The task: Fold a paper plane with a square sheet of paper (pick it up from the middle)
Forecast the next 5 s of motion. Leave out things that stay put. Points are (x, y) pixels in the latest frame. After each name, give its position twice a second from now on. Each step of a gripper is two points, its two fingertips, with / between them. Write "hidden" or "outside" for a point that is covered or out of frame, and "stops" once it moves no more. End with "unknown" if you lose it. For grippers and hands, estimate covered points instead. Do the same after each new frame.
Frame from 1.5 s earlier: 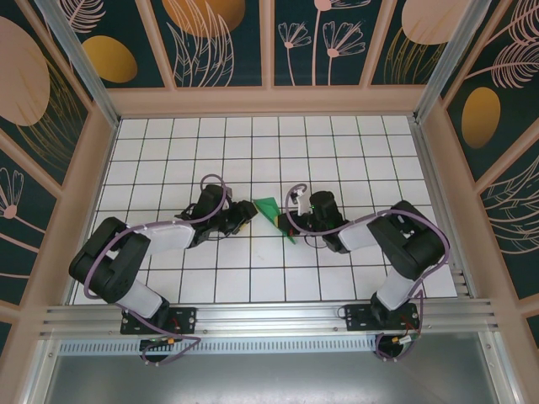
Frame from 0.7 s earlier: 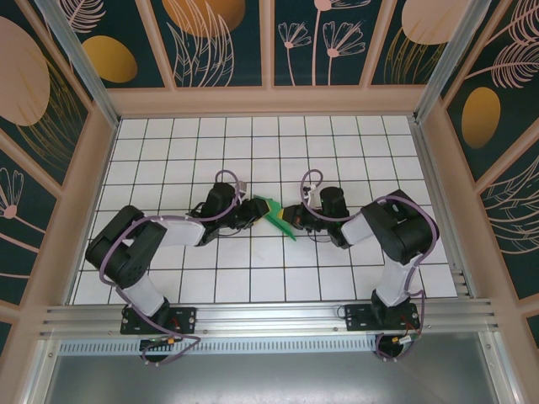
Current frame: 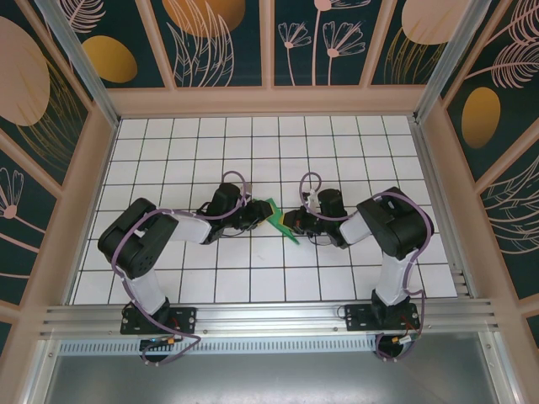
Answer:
robot's right gripper: (280, 221)/(280, 221) (279, 221)/(279, 221) (279, 221)/(279, 222) (279, 222)/(283, 223) (280, 229)/(284, 228) (282, 228)/(282, 228) (283, 228)/(283, 228) (284, 227)/(284, 228) (284, 227)/(284, 227) (284, 228)/(288, 230) (289, 234)/(289, 234)

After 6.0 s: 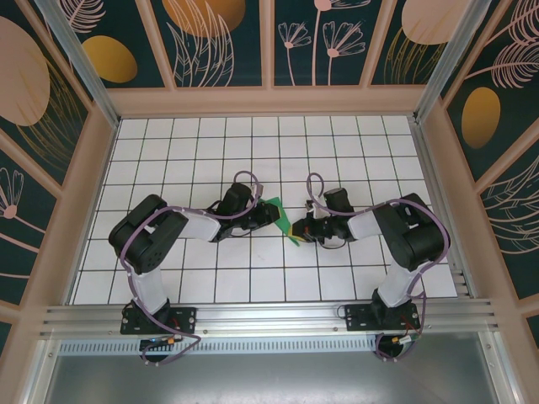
robot's right gripper: (290, 234)/(290, 234) (290, 234)/(290, 234) (292, 228)/(297, 231) (283, 222)/(285, 223) (285, 233)/(287, 233) (287, 239)/(290, 240) (290, 243)/(292, 243) (289, 247)/(290, 247) (294, 253)/(294, 253) (291, 239)/(292, 240) (290, 242)/(290, 242)

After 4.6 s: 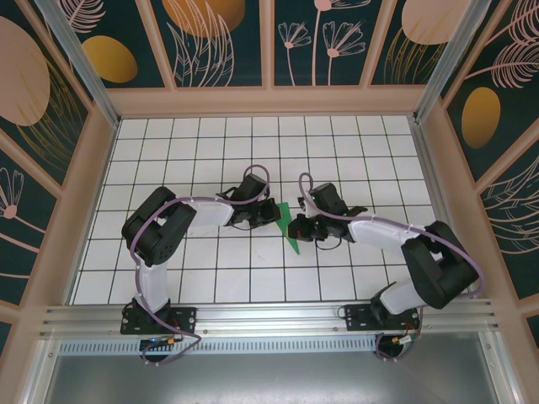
robot's left gripper: (277, 217)/(278, 217) (277, 217)/(278, 217) (276, 217)/(278, 217) (277, 217)/(279, 216) (273, 216)/(279, 215) (278, 215)/(282, 214) (277, 213)/(282, 212) (275, 208)/(280, 208) (267, 199)/(272, 199) (253, 189)/(262, 188) (257, 205)/(275, 199)
robot's right gripper: (288, 234)/(288, 234) (291, 243)/(291, 243) (298, 249)/(299, 249) (288, 232)/(288, 232) (289, 232)/(290, 232) (289, 232)/(289, 232) (289, 233)/(289, 233) (288, 232)/(289, 232) (288, 231)/(289, 231) (286, 223)/(292, 224) (306, 193)/(325, 199)

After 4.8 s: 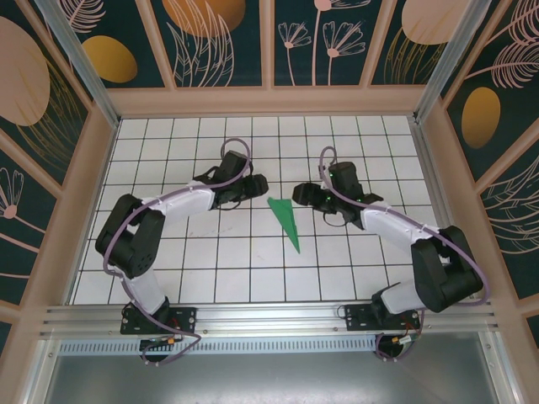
green paper plane: (286, 218) (286, 218) (285, 218) (278, 218) (272, 217) (265, 224) (264, 225) (265, 225) (267, 225) (271, 225) (275, 225)
robot's left gripper: (248, 191)/(263, 186) (274, 223)/(295, 218) (273, 223)/(285, 220) (276, 217)/(276, 217) (262, 215)/(263, 215) (255, 224)/(256, 224) (253, 226)/(253, 226) (252, 226)/(253, 226) (253, 227)/(254, 227) (255, 227)/(255, 227) (235, 215)/(254, 207)
robot's right gripper: (294, 195)/(309, 199) (315, 199)/(336, 207) (317, 200)/(336, 209) (314, 200)/(331, 208) (295, 212)/(307, 216) (270, 217)/(277, 218) (262, 220)/(271, 221) (261, 224)/(275, 225) (261, 234)/(274, 236) (266, 238)/(272, 239) (283, 233)/(284, 233)

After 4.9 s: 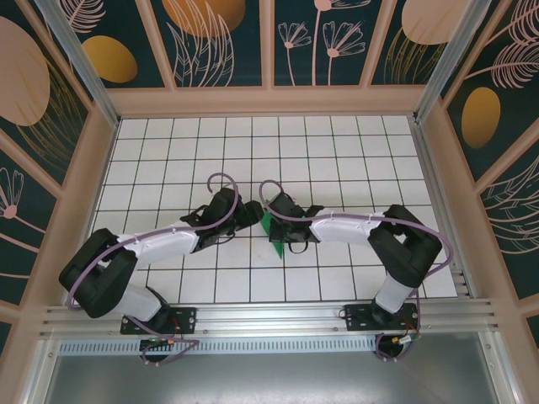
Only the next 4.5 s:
green paper plane: (275, 225) (278, 224) (280, 224) (286, 199) (291, 177) stops
robot's left gripper: (243, 217)/(259, 210) (218, 224)/(241, 212) (215, 225)/(240, 212) (206, 225)/(231, 211) (202, 221)/(227, 208) (201, 220)/(226, 207) (183, 187)/(210, 174) (136, 199)/(165, 185) (137, 198)/(167, 190) (141, 188)/(171, 183)
robot's right gripper: (278, 233)/(279, 233) (283, 230)/(288, 230) (281, 232)/(286, 233) (285, 208)/(287, 208) (293, 185)/(295, 185) (290, 186)/(295, 187) (292, 145)/(317, 152) (374, 181)/(401, 194) (373, 181)/(401, 191) (367, 180)/(396, 186)

